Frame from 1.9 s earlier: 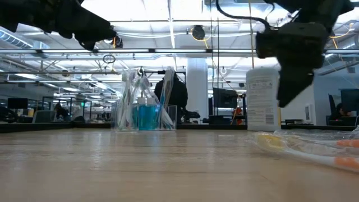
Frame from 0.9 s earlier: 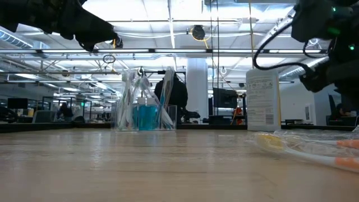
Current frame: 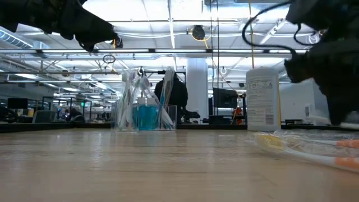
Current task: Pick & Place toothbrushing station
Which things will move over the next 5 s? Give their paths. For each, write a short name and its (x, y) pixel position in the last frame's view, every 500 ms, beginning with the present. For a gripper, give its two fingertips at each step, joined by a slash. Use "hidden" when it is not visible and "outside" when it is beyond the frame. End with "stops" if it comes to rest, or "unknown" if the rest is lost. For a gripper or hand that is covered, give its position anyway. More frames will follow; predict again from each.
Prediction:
wrapped white toothbrush: (356, 126) (238, 46) (199, 36) (193, 54) (193, 50) (190, 49) (178, 67) (176, 83) (174, 93) (174, 95) (173, 97)
robot's left gripper: (117, 35)/(112, 26) (117, 34)/(112, 26) (117, 34)/(112, 26) (119, 28)/(114, 18) (121, 20)/(116, 9) (122, 22)/(118, 12) stops
robot's right gripper: (338, 125)/(338, 126) (221, 17)/(221, 18) (198, 13)/(199, 13) (191, 41)/(191, 41) (193, 28)/(194, 28) (199, 20)/(199, 21) (183, 39)/(183, 39) (178, 63)/(178, 64) (178, 74)/(178, 74) (178, 79)/(179, 79) (178, 78)/(179, 79)

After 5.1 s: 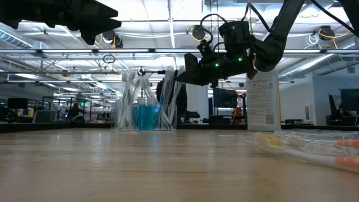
robot's right gripper: (178, 78)/(179, 79) (176, 81)/(181, 83) (178, 60)/(185, 64) (181, 58)/(188, 62) (182, 66)/(189, 69) (183, 65)/(190, 68) (179, 57)/(185, 62) (172, 59)/(176, 64) (206, 77)/(208, 82) (316, 104)/(303, 114) (327, 130)/(312, 137)

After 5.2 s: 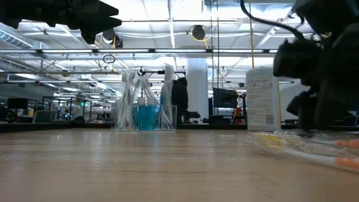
wrapped orange and white toothbrush: (345, 144) (343, 144) (294, 120) (215, 48) (189, 28) (191, 29) (189, 32) (177, 43) (149, 49) (129, 66) (118, 91)
robot's left gripper: (122, 21)/(119, 11) (122, 20)/(119, 11) (122, 19)/(119, 9) (125, 9)/outside (154, 13)/(151, 4) (185, 25)/(186, 16) (185, 20)/(186, 18) (182, 30)/(183, 29) (145, 45)/(145, 44) (122, 50)/(122, 49) (122, 81)/(122, 81)
robot's right gripper: (319, 131)/(303, 142) (311, 145)/(302, 148) (255, 111)/(255, 111) (192, 20)/(192, 20) (175, 5)/(175, 5) (175, 8)/(175, 8) (175, 9)/(175, 9) (180, 26)/(179, 28) (187, 35)/(187, 38) stops

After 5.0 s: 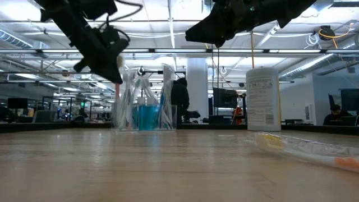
wrapped orange and white toothbrush: (118, 91) (122, 98) stops
robot's left gripper: (122, 81)/(122, 81) (121, 97)/(124, 97) (119, 86)/(125, 85) (107, 75)/(112, 72) (116, 58)/(119, 54) (119, 52)/(122, 48) (119, 51)/(122, 46) stops
robot's right gripper: (187, 35)/(187, 38) (187, 34)/(187, 38) (187, 34)/(187, 38) (187, 34)/(187, 38) (185, 15)/(184, 19) outside/(211, 5) (272, 77)/(269, 96) (309, 113)/(281, 138) (296, 75)/(277, 101) (299, 147)/(287, 159) (292, 154)/(281, 160)

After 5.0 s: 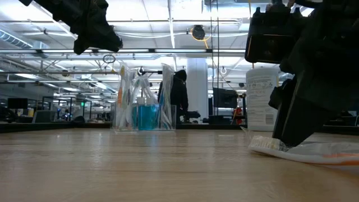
wrapped orange and white toothbrush: (334, 157) (315, 151) (240, 83) (170, 36) (170, 53) (170, 77) (169, 93) (167, 98) stops
robot's left gripper: (120, 50)/(122, 45) (119, 49)/(121, 43) (122, 44)/(124, 39) (123, 43)/(125, 38) (123, 43)/(125, 38) (125, 39)/(127, 34) (125, 39)/(127, 34) (125, 40)/(127, 34) (125, 40)/(127, 35) (125, 39)/(127, 34) (121, 30)/(121, 26)
robot's right gripper: (292, 154)/(281, 160) (255, 151)/(255, 152) (193, 65)/(193, 66) outside (185, 17)/(185, 17) (178, 51)/(178, 51) (170, 69)/(170, 69) (166, 81)/(166, 81) (169, 81)/(172, 79) (179, 76)/(184, 71) (207, 41)/(210, 41)

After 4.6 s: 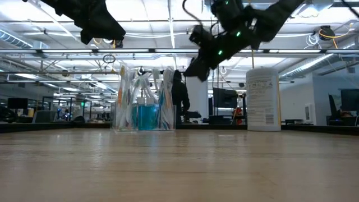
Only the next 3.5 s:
robot's left gripper: (125, 38)/(126, 33) (117, 28)/(117, 24) (110, 20)/(109, 15) (96, 12)/(93, 8) (83, 24)/(81, 20) (83, 33)/(81, 28) (89, 44)/(87, 40) (90, 48)/(88, 45)
robot's right gripper: (184, 73)/(188, 68) (211, 32)/(214, 32) (229, 15)/(232, 18) (258, 8)/(256, 14) (273, 25)/(272, 29) (278, 33)/(277, 37) (278, 38)/(275, 43) (277, 46)/(274, 51)

